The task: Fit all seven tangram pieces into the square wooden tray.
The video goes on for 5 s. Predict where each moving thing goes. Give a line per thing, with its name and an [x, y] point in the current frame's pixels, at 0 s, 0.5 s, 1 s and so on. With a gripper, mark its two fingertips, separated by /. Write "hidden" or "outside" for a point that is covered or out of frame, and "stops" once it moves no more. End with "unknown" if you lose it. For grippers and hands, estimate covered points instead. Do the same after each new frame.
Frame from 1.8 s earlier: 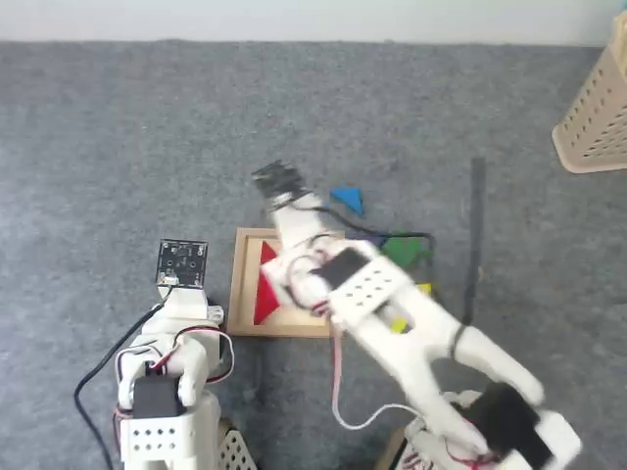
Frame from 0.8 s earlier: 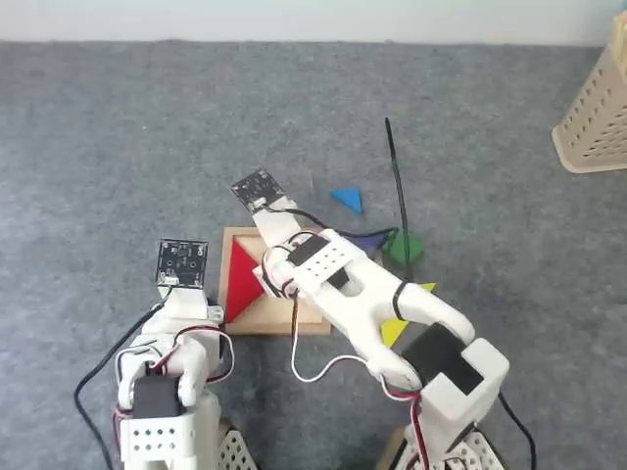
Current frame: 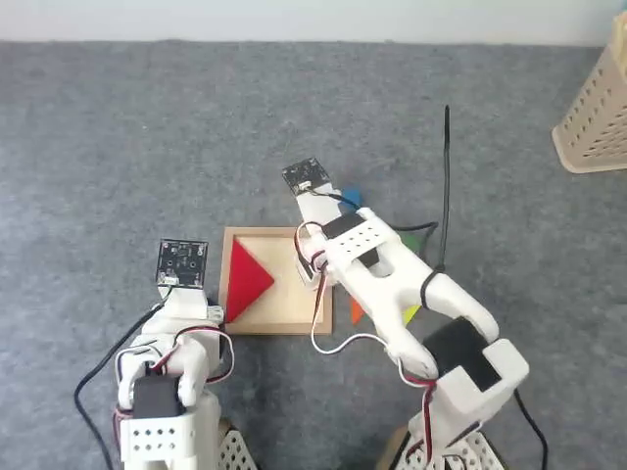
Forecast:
square wooden tray: [277, 281] [316, 270] [338, 265] stops
large red triangle: [245, 281] [286, 273] [308, 266] [310, 267] [311, 267] [311, 267] [309, 267] stops
large yellow triangle: [401, 306] [424, 306] [438, 305] [438, 305] [438, 305] [438, 305] [434, 304] [438, 297] [449, 286] [451, 285] [457, 281]
green square: [404, 249] hidden hidden hidden [434, 243] [434, 243] [435, 242] stops
orange parallelogram: [362, 293] [389, 289] [407, 285] [407, 284] [407, 282] stops
right gripper: [322, 267]/[332, 263] [365, 257]/[375, 254] [395, 262]/[404, 259] [419, 282]/[427, 276] [451, 315]/[453, 305] [442, 314]/[443, 304] [438, 306]/[439, 296] [444, 297]/[447, 287] [457, 287]/[465, 277] [459, 277]/[476, 271] [460, 267]/[486, 270]

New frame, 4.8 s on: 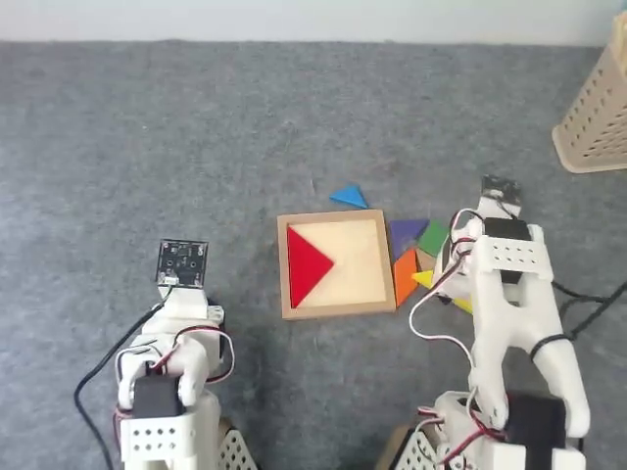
large yellow triangle: [453, 284] [463, 275] [474, 267] [480, 261] [480, 261] [478, 261] [485, 253] [492, 244] [496, 242] stops
right gripper: [459, 272]/[483, 272] [462, 258]/[491, 266] [464, 244]/[498, 259] [464, 236]/[503, 258] [464, 237]/[502, 259] [472, 237]/[501, 261] [478, 233]/[507, 254] [484, 229]/[514, 246] [494, 238]/[524, 247] [505, 251]/[534, 249] [510, 238]/[537, 240]

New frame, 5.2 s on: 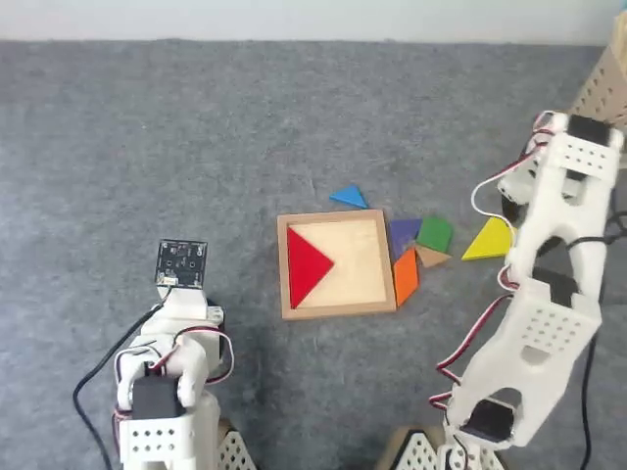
large yellow triangle: [500, 243] [500, 243] [500, 243] [500, 243] [504, 244] [511, 246] [517, 247] [515, 246] [483, 236] [479, 240] [476, 239]
right gripper: [510, 225]/[536, 234] [492, 227]/[524, 243] [483, 225]/[514, 245] [484, 228]/[514, 249] [493, 228]/[518, 253] [504, 227]/[526, 253] [510, 226]/[533, 249] [508, 225]/[533, 244] [471, 224]/[503, 232] [462, 229]/[495, 234] [457, 229]/[489, 234]

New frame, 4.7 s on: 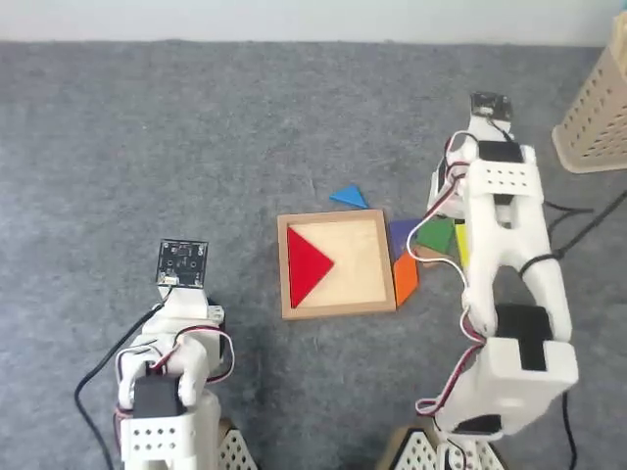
large yellow triangle: [477, 242] [475, 237] [480, 239] [484, 240] [484, 240] [481, 240] [481, 240] [481, 240] [479, 238] [457, 228] [410, 244]
right gripper: [458, 231]/[492, 235] [457, 228]/[488, 233] [464, 230]/[494, 236] [471, 232]/[501, 240] [468, 229]/[502, 241] [460, 224]/[500, 241] [461, 225]/[499, 243] [463, 226]/[499, 244] [464, 226]/[498, 239] [441, 221]/[475, 229] [392, 237]/[425, 234]

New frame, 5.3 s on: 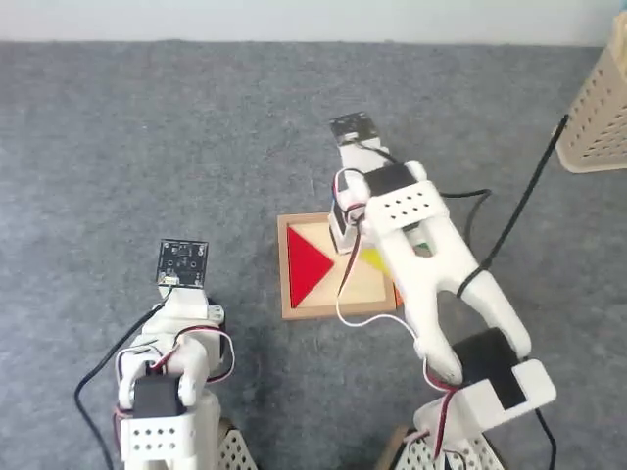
large yellow triangle: [382, 251] [357, 253] [350, 257] [343, 261] [337, 264] stops
right gripper: [360, 249]/[391, 239] [334, 258]/[362, 242] [327, 256]/[357, 249] [320, 253]/[351, 257] [313, 251]/[347, 262] [313, 230]/[346, 237] [370, 216]/[397, 211] [372, 229]/[394, 224] [374, 242]/[391, 237] [375, 255]/[388, 250] [377, 255]/[388, 251]

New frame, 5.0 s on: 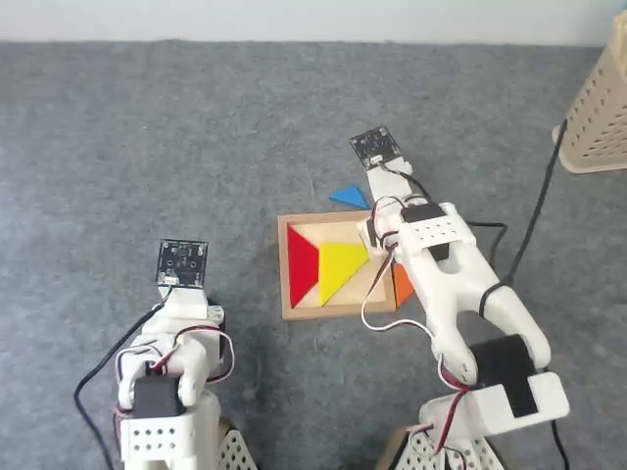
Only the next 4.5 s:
large yellow triangle: [340, 265] [334, 278] [340, 289] stops
right gripper: [377, 255]/[388, 251] [362, 271]/[371, 267] [366, 276]/[376, 272] [409, 258]/[418, 256] [406, 266]/[416, 263] [405, 264]/[416, 261] [403, 262]/[416, 259] [400, 264]/[414, 260] [390, 277]/[406, 272] [393, 275]/[409, 271]

